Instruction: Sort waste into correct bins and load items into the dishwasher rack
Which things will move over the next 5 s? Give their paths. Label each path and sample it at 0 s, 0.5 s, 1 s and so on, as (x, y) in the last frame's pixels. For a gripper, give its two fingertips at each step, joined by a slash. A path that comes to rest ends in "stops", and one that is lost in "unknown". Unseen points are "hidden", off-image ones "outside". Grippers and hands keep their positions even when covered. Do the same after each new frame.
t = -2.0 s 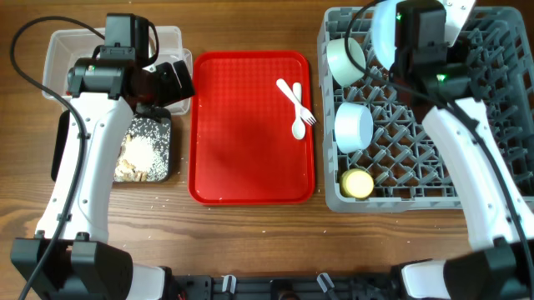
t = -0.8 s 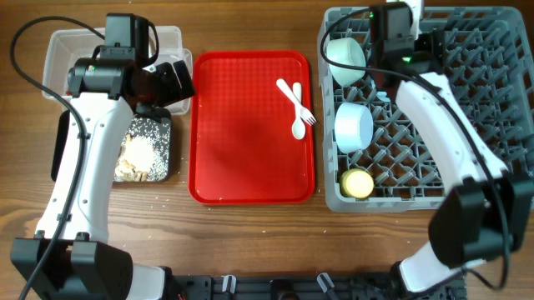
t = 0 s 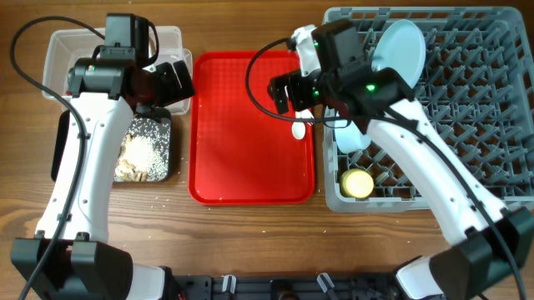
white plastic fork: (296, 102) (296, 102) (296, 102) (296, 102) (294, 103) hidden hidden hidden hidden (378, 147) (370, 137)
white plastic spoon: (298, 112) (298, 112) (298, 112) (298, 112) (293, 111) (284, 120) (274, 131) (265, 140) stops
robot's right gripper: (270, 92)/(309, 78) (266, 97)/(298, 87) (277, 107)/(304, 104) (279, 110)/(304, 109) (280, 119)/(299, 120) (279, 126)/(281, 126) (284, 134)/(286, 134) (319, 99)/(320, 99) (397, 125)/(398, 125) (390, 158)/(397, 158) (384, 148)/(391, 147)

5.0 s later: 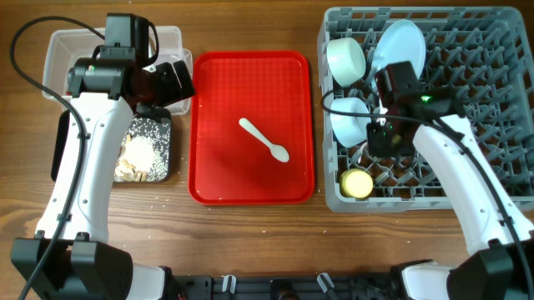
white plastic spoon: (265, 140) (265, 140) (265, 140) (265, 140) (268, 139) (272, 137) (333, 98) (385, 113) (389, 154) (385, 170) (385, 170)
robot's right gripper: (384, 148)/(391, 147) (287, 108)/(300, 103) (274, 147)/(286, 143) (280, 157)/(294, 151) (276, 150)/(288, 145) (280, 151)/(280, 150) (315, 109)/(316, 109) (394, 136)/(395, 136) (386, 153)/(395, 154) (382, 142)/(394, 143) (364, 93)/(410, 88)

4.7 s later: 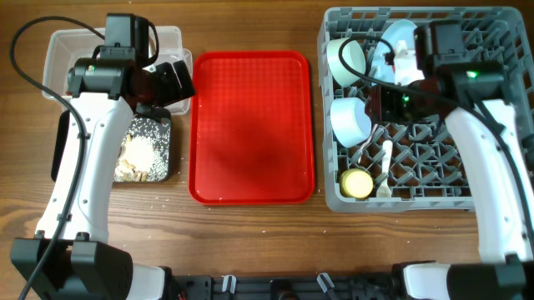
robot's left gripper: (147, 101)/(189, 86) (147, 101)/(189, 86) (147, 101)/(189, 86) (147, 100)/(189, 86) (147, 100)/(189, 85) (147, 100)/(189, 85) (147, 100)/(189, 85) (140, 99)/(184, 85) (128, 113)/(172, 103) (134, 150)/(175, 146) (135, 154)/(176, 151)
robot's right gripper: (367, 107)/(391, 107) (366, 99)/(414, 91) (368, 91)/(416, 82) (366, 71)/(416, 54) (357, 143)/(404, 122) (351, 167)/(394, 148) stops

